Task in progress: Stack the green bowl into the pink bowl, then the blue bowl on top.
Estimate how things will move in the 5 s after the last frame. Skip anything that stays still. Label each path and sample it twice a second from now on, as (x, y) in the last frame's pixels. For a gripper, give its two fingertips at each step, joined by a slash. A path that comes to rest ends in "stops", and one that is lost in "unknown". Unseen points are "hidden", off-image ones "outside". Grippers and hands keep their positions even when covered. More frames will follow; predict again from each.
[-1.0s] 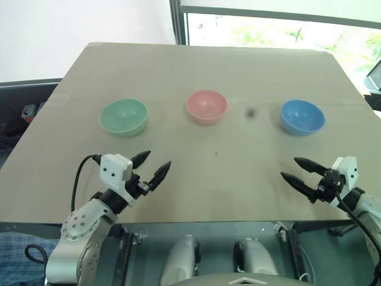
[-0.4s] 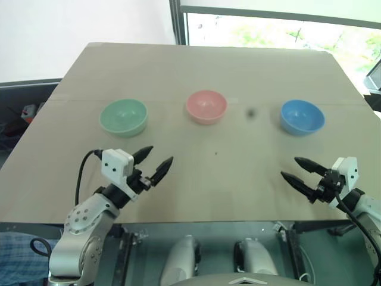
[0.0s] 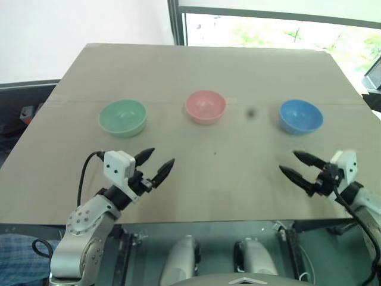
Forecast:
pink bowl: (206, 107) (206, 107) (199, 107) (196, 107) (205, 99) (214, 123) (216, 142) stops
green bowl: (123, 118) (121, 118) (115, 120) (110, 122) (110, 122) (113, 120) (116, 120) (118, 119) (119, 117) (117, 115) (116, 112)
blue bowl: (302, 117) (302, 117) (296, 115) (292, 114) (292, 114) (295, 114) (298, 115) (299, 116) (300, 116) stops
left gripper: (155, 148)/(175, 158) (130, 138)/(152, 145) (114, 150)/(137, 156) (108, 151)/(132, 156) (114, 148)/(138, 154) (136, 136)/(155, 146) (141, 134)/(159, 145) (130, 121)/(150, 132) (115, 107)/(136, 118) (120, 111)/(137, 119) (126, 115)/(137, 121)
right gripper: (292, 151)/(279, 166) (229, 117)/(220, 136) (205, 114)/(197, 126) (196, 116)/(191, 126) (201, 113)/(198, 122) (210, 139)/(206, 147) (211, 140)/(206, 158) (243, 121)/(236, 150) (282, 112)/(276, 142) (288, 108)/(279, 140) (294, 104)/(283, 139)

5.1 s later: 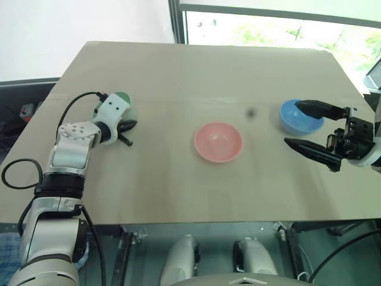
green bowl: (115, 112) (171, 105) (216, 105) (222, 122) (217, 141) (220, 141) stops
blue bowl: (302, 117) (302, 117) (302, 117) (302, 117) (302, 117) (302, 117) (298, 115) (285, 108) (266, 98) (217, 118) (221, 137)
left gripper: (127, 116)/(138, 122) (170, 113)/(181, 123) (206, 117)/(217, 132) (215, 126)/(223, 142) (203, 116)/(204, 136) (152, 128)/(158, 144) (147, 122)/(154, 140) (148, 119)/(155, 138) (150, 119)/(157, 137) (154, 119)/(160, 137) (157, 124)/(163, 141)
right gripper: (295, 103)/(283, 139) (292, 103)/(281, 138) (291, 104)/(278, 138) (292, 106)/(277, 140) (291, 107)/(276, 138) (291, 104)/(275, 127) (291, 114)/(281, 129) (285, 117)/(275, 127) (271, 110)/(258, 118) (228, 129)/(215, 141) (227, 111)/(223, 133)

